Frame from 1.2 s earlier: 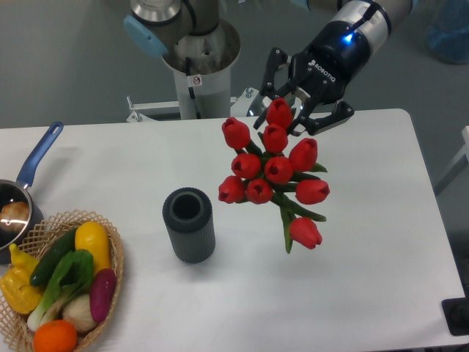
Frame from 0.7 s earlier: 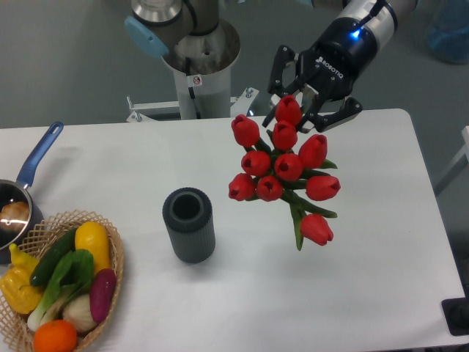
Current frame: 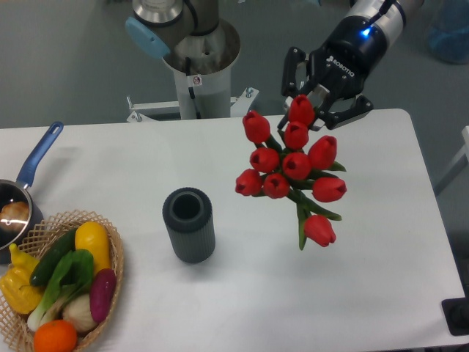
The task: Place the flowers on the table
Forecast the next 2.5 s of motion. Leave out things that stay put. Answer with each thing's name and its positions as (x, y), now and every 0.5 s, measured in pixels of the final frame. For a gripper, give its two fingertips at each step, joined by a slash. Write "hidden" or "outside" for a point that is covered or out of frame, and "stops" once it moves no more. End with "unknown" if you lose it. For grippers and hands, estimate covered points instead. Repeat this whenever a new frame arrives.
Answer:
bunch of red tulips: (294, 167) (328, 186) (328, 209) (325, 231) (308, 258) (286, 283)
gripper: (298, 138)/(280, 125) (332, 159)/(314, 147) (345, 181)/(328, 173) (337, 202)/(321, 195) (326, 222)/(309, 212) (322, 229)/(301, 216)

